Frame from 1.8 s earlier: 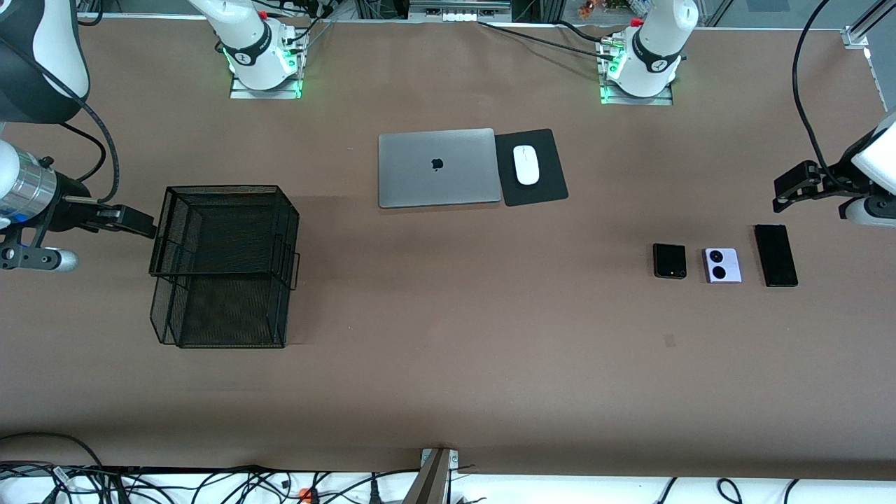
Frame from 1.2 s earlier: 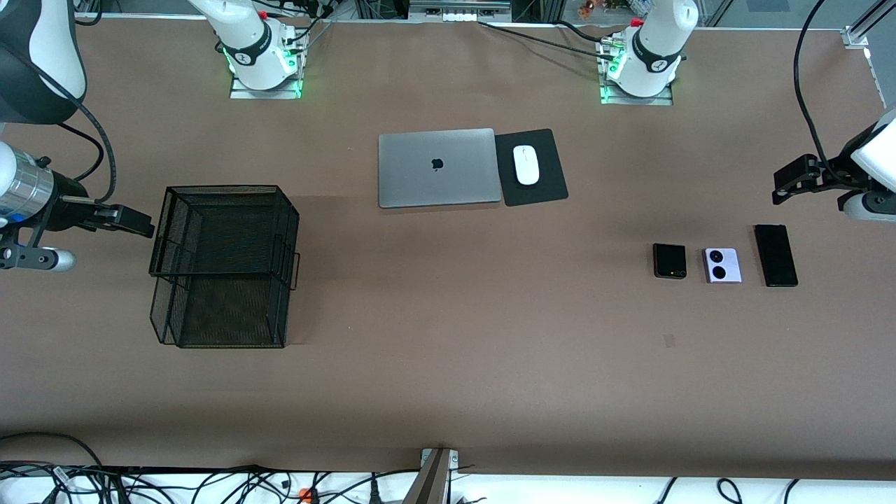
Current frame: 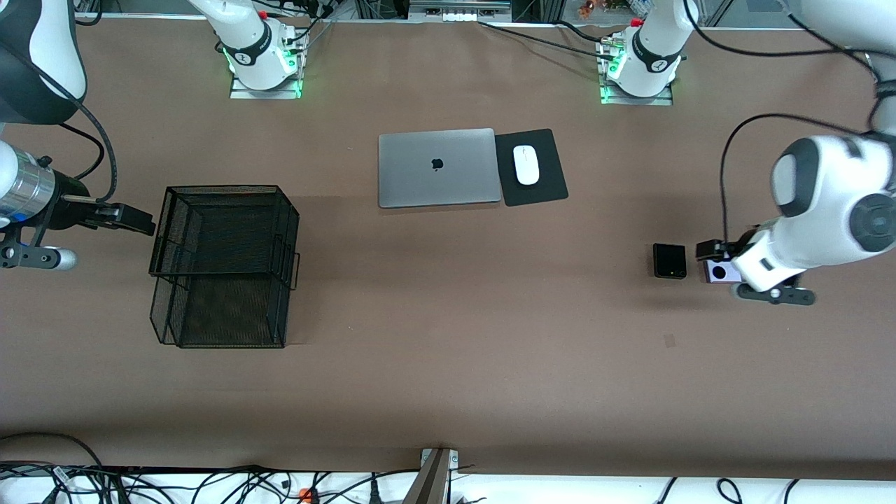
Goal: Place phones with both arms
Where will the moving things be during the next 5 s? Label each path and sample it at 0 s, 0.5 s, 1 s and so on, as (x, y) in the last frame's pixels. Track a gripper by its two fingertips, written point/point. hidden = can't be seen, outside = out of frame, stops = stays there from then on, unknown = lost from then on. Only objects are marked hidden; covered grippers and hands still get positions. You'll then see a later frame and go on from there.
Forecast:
small black folded phone: (669, 260) (669, 260) (669, 260) (669, 260) (669, 260) (669, 260) (663, 266) (624, 274) hidden hidden hidden
robot's left gripper: (700, 257)/(743, 261) (671, 263)/(710, 267) (659, 259)/(696, 264) (653, 263)/(689, 267) (651, 265)/(685, 269) (654, 266)/(684, 269) (655, 268)/(685, 270) (613, 280)/(645, 279) (532, 281)/(564, 278) (462, 281)/(492, 275) (426, 287)/(456, 281)

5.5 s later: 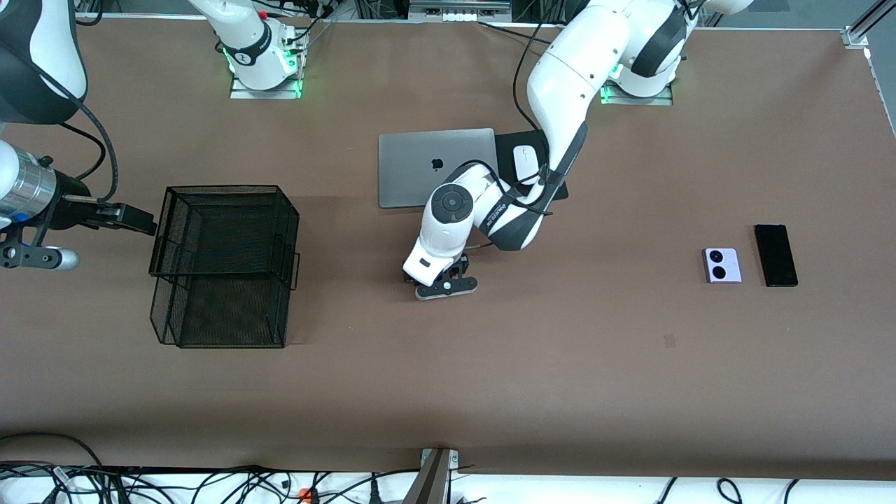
robot's left gripper: (415, 281)/(445, 277) (408, 279)/(443, 274) (459, 285)/(497, 278) (553, 284)/(594, 283) (661, 268)/(704, 274) (702, 264)/(742, 271) (716, 261)/(756, 266) (710, 262)/(748, 264) (706, 267)/(742, 267) stops
robot's right gripper: (102, 225)/(152, 231) (104, 225)/(154, 231) (117, 225)/(168, 229) (236, 239)/(285, 240) (358, 257)/(401, 254) (397, 264)/(435, 258) (405, 276)/(441, 267) (408, 279)/(443, 269) (410, 277)/(445, 268) stops

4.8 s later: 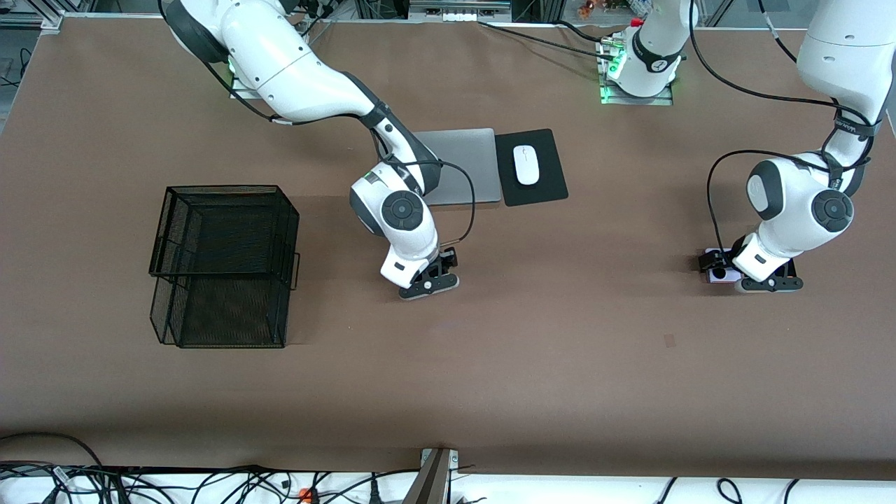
small black folded phone: (430, 274) (381, 273) (258, 266) (175, 249) (183, 230) (193, 225) (199, 228) stops
lavender folded phone: (722, 265) (722, 265) (722, 265) (723, 265) (724, 267) (701, 273) (631, 268) hidden hidden hidden hidden
robot's left gripper: (703, 270)/(739, 269) (707, 270)/(743, 268) (704, 271)/(739, 270) (707, 272)/(737, 271) (707, 274)/(737, 272) (694, 281)/(726, 278) (621, 278)/(654, 273) (514, 263)/(547, 256) (455, 266)/(486, 261) (421, 267)/(453, 265) (418, 265)/(449, 265)
robot's right gripper: (415, 279)/(444, 271) (387, 279)/(419, 274) (215, 270)/(258, 270) (145, 244)/(185, 246) (164, 222)/(199, 224) (181, 223)/(213, 225) (180, 224)/(214, 227) (171, 229)/(211, 233) (157, 230)/(200, 233) (162, 237)/(206, 239) (165, 241)/(210, 243)

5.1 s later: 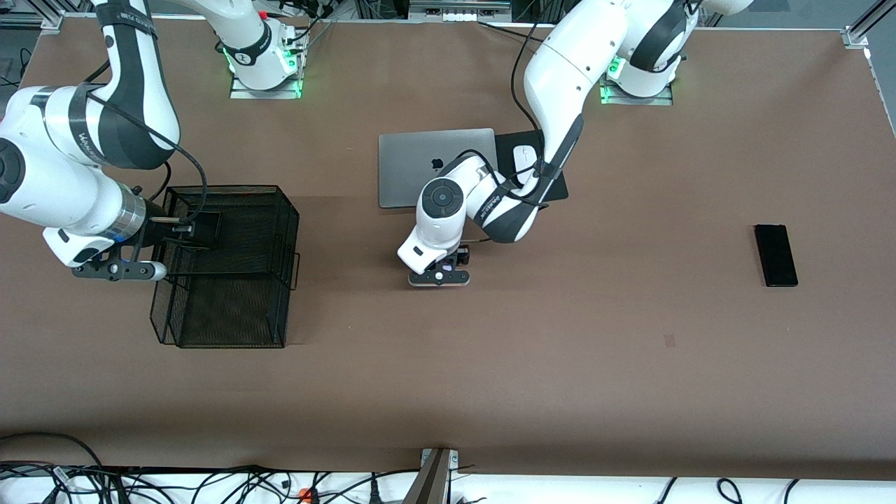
robot's left gripper: (418, 265)/(450, 265) (420, 268)/(456, 265) (482, 261)/(523, 259) (601, 264)/(645, 267) (700, 272)/(746, 279) (762, 268)/(806, 270) (776, 264)/(817, 263) (767, 260)/(806, 259) (760, 258)/(798, 256) stops
robot's right gripper: (166, 241)/(211, 243) (171, 240)/(216, 241) (244, 252)/(291, 250) (365, 275)/(406, 266) (413, 276)/(449, 270) (413, 275)/(450, 270) (414, 271)/(450, 266) (420, 265)/(456, 261) stops

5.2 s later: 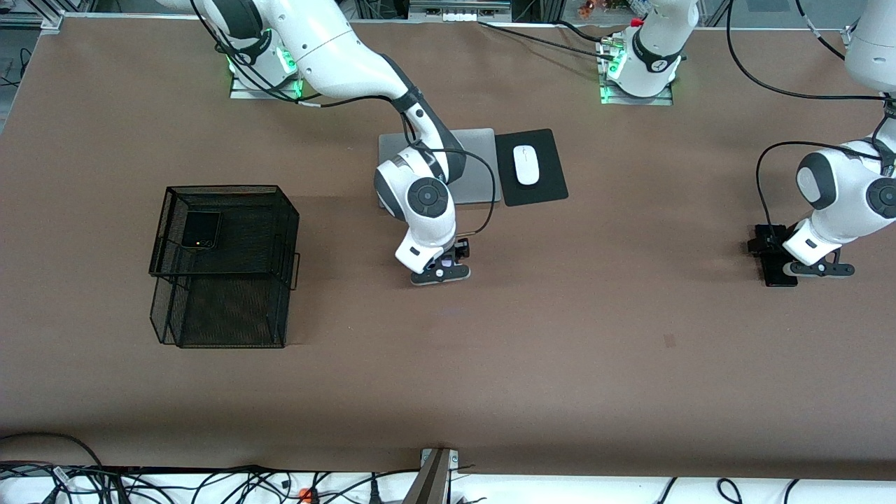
lavender folded phone: (435, 262) (335, 261) (240, 253) (221, 234) (236, 228) stops
robot's left gripper: (755, 254)/(792, 256) (755, 255)/(791, 256) (766, 257)/(785, 257) (772, 257)/(785, 257) (773, 257)/(785, 257) (771, 258)/(783, 258) (762, 261)/(774, 261) (767, 258)/(773, 258) (766, 258)/(772, 258) (765, 260)/(771, 260) (754, 262)/(760, 262)
robot's right gripper: (424, 265)/(455, 261) (356, 269)/(393, 270) (203, 252)/(247, 252) (203, 230)/(239, 231) (220, 224)/(254, 224) (228, 226)/(263, 226) (228, 227)/(263, 227) (220, 232)/(261, 233) (173, 236)/(218, 239) (119, 236)/(166, 244) (98, 229)/(140, 239)

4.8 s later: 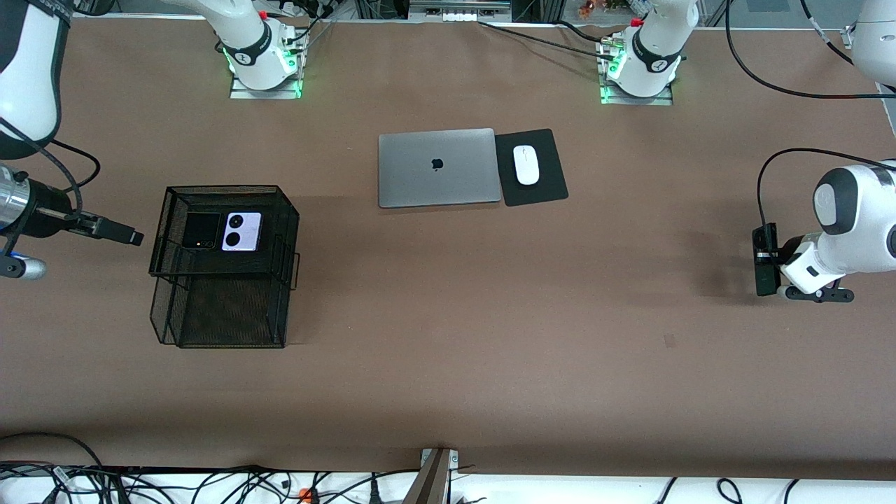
long black smartphone: (766, 259) (755, 262) (681, 266) (606, 269) (532, 273) (491, 275) (464, 279) (475, 288) (477, 290) (472, 292) (454, 294)
robot's left gripper: (758, 260)/(764, 261) (747, 263)/(753, 263) (713, 269)/(719, 269) (618, 273)/(625, 272) (526, 272)/(532, 271) (465, 268)/(472, 268) (457, 279)/(463, 279) (467, 286)/(474, 286) (450, 285)/(481, 283) (438, 287)/(474, 281) (429, 291)/(465, 283)
robot's right gripper: (98, 229)/(140, 240) (100, 229)/(142, 239) (103, 229)/(146, 239) (110, 229)/(155, 237) (117, 229)/(164, 236) stops

